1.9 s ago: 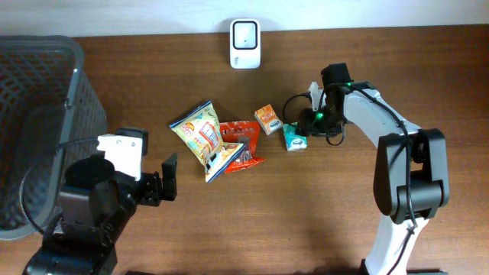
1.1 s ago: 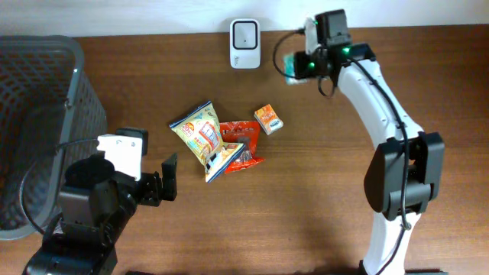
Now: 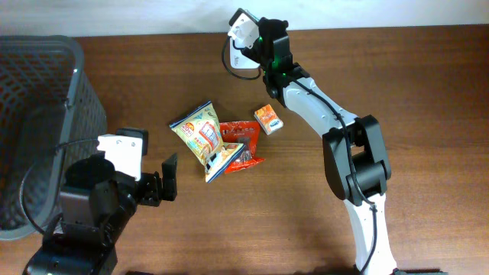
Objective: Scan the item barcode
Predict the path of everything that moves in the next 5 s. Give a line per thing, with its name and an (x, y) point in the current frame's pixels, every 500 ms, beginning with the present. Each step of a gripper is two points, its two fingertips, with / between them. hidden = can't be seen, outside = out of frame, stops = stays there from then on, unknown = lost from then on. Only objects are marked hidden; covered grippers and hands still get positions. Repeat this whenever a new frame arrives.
teal tissue pack: (249, 21) (249, 24) (249, 26) hidden hidden (487, 139) stops
orange tissue pack: (268, 119) (268, 119) (268, 119) (268, 119) (268, 119) (268, 119) (268, 119) (268, 119) (268, 120) (273, 115) (289, 107)
robot's right gripper: (253, 23)/(253, 23) (250, 26)/(250, 26) (253, 31)/(254, 30) (342, 4)/(342, 4) outside outside (336, 57)/(361, 63) (253, 103)/(269, 96) (255, 122)/(263, 117) (266, 118)/(266, 118) (289, 104)/(290, 104)

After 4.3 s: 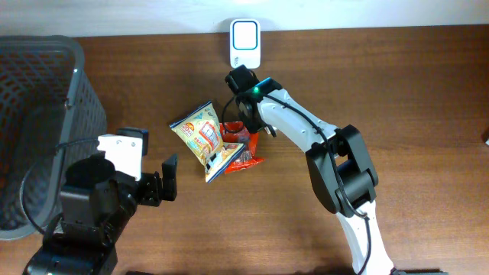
orange tissue pack: (267, 121) (281, 107) (308, 119) (318, 123) (317, 124) (309, 82) hidden hidden hidden (484, 125) hidden
robot's right gripper: (263, 118)/(263, 118) (275, 97)/(275, 97) (317, 113)/(320, 115) (344, 111)/(353, 115) (319, 125)/(327, 127) (315, 95)/(315, 95) (253, 20)/(253, 19) (267, 24)/(268, 24) (454, 65)/(454, 65) outside (460, 78)/(481, 99)

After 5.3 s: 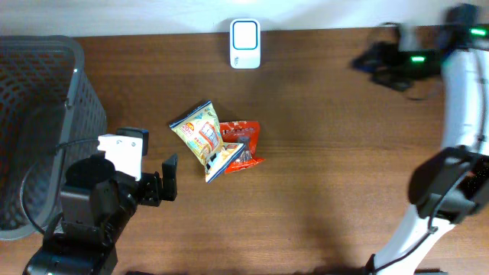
red snack packet: (241, 145) (241, 145) (241, 145) (241, 145) (246, 147) (269, 139) (269, 105) (249, 49) (294, 16) (409, 53) (484, 101)
robot's right gripper: (345, 67)/(365, 78) (238, 112)/(267, 102) (222, 134)/(237, 131) (216, 152)/(231, 147) (241, 149)/(256, 144) (280, 144)/(283, 143) (286, 71)/(287, 71) (252, 18)/(252, 18) (280, 18)/(280, 18) (471, 71)/(471, 71) (478, 80)/outside

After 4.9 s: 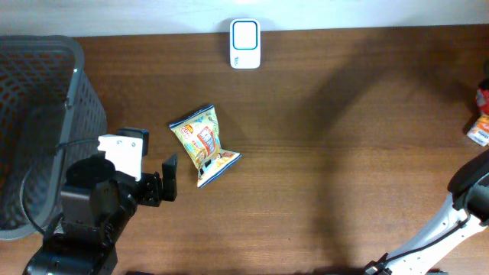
yellow bag with blue edges: (203, 144) (203, 144) (203, 144) (221, 146) (240, 144) (240, 144) (240, 144) (240, 144) (239, 146) (236, 148) (235, 147)
robot's left gripper: (124, 152)/(173, 158) (124, 152)/(173, 158) (124, 152)/(173, 158) (124, 152)/(173, 158) (124, 152)/(173, 158) (168, 136)/(209, 154) (210, 165)/(225, 164) (231, 155)/(231, 155) (224, 158)/(224, 158) (196, 149)/(196, 149) (210, 137)/(210, 137)
robot's right gripper: (487, 86)/outside (347, 57)/(360, 62) (216, 132)/(216, 132) (242, 150)/(242, 150) (263, 110)/(263, 110) (295, 86)/(304, 86) (289, 76)/(298, 75) (278, 84)/(278, 84) (253, 104)/(253, 104) (282, 127)/(282, 127) (262, 108)/(262, 108)

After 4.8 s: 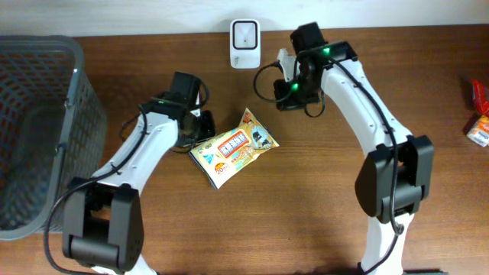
yellow bag with blue edges: (235, 148) (236, 146) (237, 143) (235, 136) (234, 134) (236, 139) (241, 145) stops
robot's left gripper: (207, 136)/(207, 136) (205, 139)/(205, 139) (217, 144)/(217, 144) (202, 157)/(202, 157) (202, 139)/(202, 139) (202, 148)/(202, 148) (213, 141)/(213, 141) (218, 155)/(218, 155) (190, 142)/(190, 142) (185, 149)/(211, 140) (194, 147)/(221, 138)
robot's right gripper: (276, 106)/(276, 106) (247, 115)/(248, 115) (244, 127)/(244, 127) (265, 132)/(265, 132) (239, 86)/(239, 86) (256, 117)/(257, 117) (261, 121)/(261, 121) (252, 131)/(252, 131) (271, 134)/(271, 134) (297, 105)/(330, 108) (297, 105)/(330, 108)

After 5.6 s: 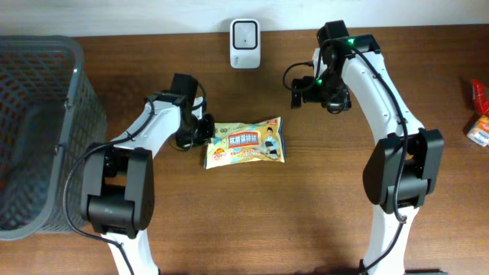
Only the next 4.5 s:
yellow bag with blue edges: (244, 143) (238, 142) (238, 142) (236, 139) (232, 115) (236, 66) (235, 29) (257, 17) (372, 33) (452, 79)
robot's left gripper: (210, 142)/(210, 142) (166, 108)/(203, 101) (131, 102)/(165, 84) stops
robot's right gripper: (293, 106)/(326, 108) (243, 131)/(260, 107) (236, 144)/(243, 113) (238, 147)/(243, 127) (237, 123)/(237, 123) (247, 52)/(248, 52) (239, 10)/(240, 10) (256, 15)/(256, 15) (425, 33)/(426, 34) (477, 87)/(477, 87)

